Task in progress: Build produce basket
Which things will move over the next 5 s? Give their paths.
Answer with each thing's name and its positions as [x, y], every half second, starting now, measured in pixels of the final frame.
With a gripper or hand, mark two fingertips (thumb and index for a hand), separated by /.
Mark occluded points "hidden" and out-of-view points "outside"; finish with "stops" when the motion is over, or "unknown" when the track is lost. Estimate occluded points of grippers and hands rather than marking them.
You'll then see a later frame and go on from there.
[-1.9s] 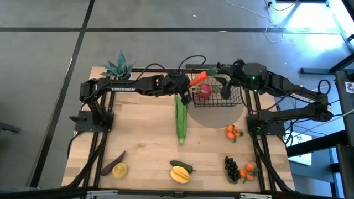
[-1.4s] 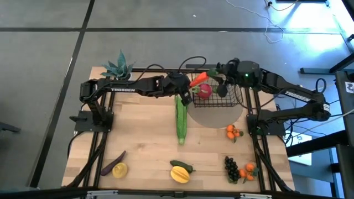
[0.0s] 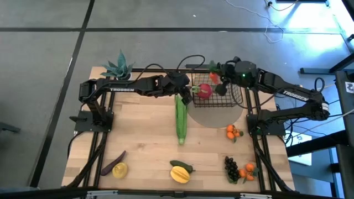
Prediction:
orange carrot with green leaves: [213, 75] [223, 75] [226, 81] [228, 82] stops
robot's left gripper: [190, 84]/[192, 87] [188, 86]/[190, 89] [187, 85]/[189, 89] [186, 86]/[188, 89] [186, 86]/[188, 89] [186, 86]/[188, 89] [185, 87]/[187, 90] [179, 90]/[182, 93] [162, 106]/[165, 108] [138, 134]/[142, 137] [121, 156]/[124, 159]
robot's right gripper: [215, 71]/[215, 71] [225, 72]/[225, 72] [230, 76]/[230, 76] [232, 79]/[232, 79] [235, 76]/[235, 76] [237, 75]/[237, 75] [234, 75]/[237, 73] [235, 75]/[238, 72] [229, 95]/[231, 91] [227, 100]/[228, 96] [225, 99]/[226, 95]

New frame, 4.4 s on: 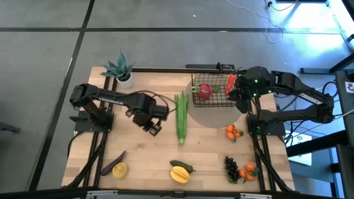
yellow pear: [119, 170] [119, 170] [119, 171] [119, 171] [118, 172] [118, 172] [118, 172] [118, 172] [118, 172] [120, 172] [135, 146]
robot's left gripper: [143, 128]/[146, 131] [124, 153]/[128, 156] [118, 167]/[121, 169] [115, 164]/[118, 167] [115, 165]/[119, 168] [115, 170]/[118, 173] [116, 168]/[119, 171] [116, 169]/[119, 172] [116, 169]/[118, 172] [118, 170]/[118, 170] [131, 155]/[131, 155]

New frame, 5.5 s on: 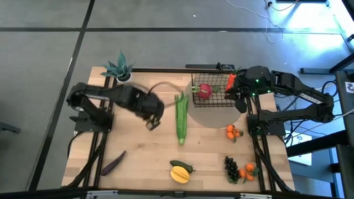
yellow pear: [150, 120] [175, 95] [180, 90] [177, 85] [174, 81] [171, 77] stops
human hand: outside outside outside outside outside outside outside outside [135, 197]/[133, 190] [142, 192]/[138, 186] [150, 183]/[146, 177]
robot's left gripper: [151, 114]/[151, 114] [183, 78]/[183, 78] [189, 75]/[189, 75] [184, 75]/[184, 75] [175, 74]/[176, 76] [170, 75]/[172, 78] [169, 70]/[170, 72] [168, 70]/[170, 73] [167, 68]/[168, 71] [168, 70]/[170, 79] [167, 71]/[166, 80]
robot's right gripper: [224, 98]/[225, 93] [225, 89]/[226, 85] [225, 88]/[227, 83] [225, 88]/[227, 83] [224, 89]/[226, 85] [215, 80]/[218, 76] [213, 77]/[215, 73] stops

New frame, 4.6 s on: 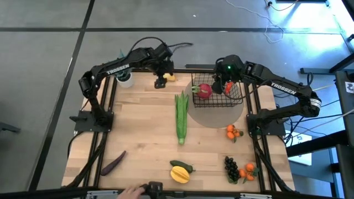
human hand: [144, 191]/[139, 185] [152, 181]/[147, 175] [149, 174]/[140, 167] [148, 175]/[153, 163] [149, 172]/[154, 159] [151, 172]/[152, 160] [153, 171]/[150, 162] [153, 173]/[153, 164] [153, 175]/[155, 166] [152, 176]/[152, 168] [154, 177]/[151, 170]

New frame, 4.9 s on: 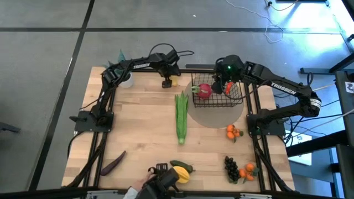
yellow pear: [173, 80] [172, 78] [175, 78] [178, 80] [181, 81] [188, 82] [192, 82] stops
robot's left gripper: [170, 75]/[171, 84] [169, 72]/[170, 81] [168, 67]/[171, 76] [172, 68]/[175, 76] [178, 77]/[179, 86] [184, 77]/[186, 86] [188, 75]/[190, 86] stops
robot's right gripper: [212, 77]/[215, 73] [212, 77]/[215, 73] [212, 77]/[215, 73] [211, 76]/[214, 72] [208, 79]/[210, 75] [206, 89]/[206, 84] [203, 88]/[203, 83] [201, 89]/[202, 85] [201, 87]/[201, 85] stops

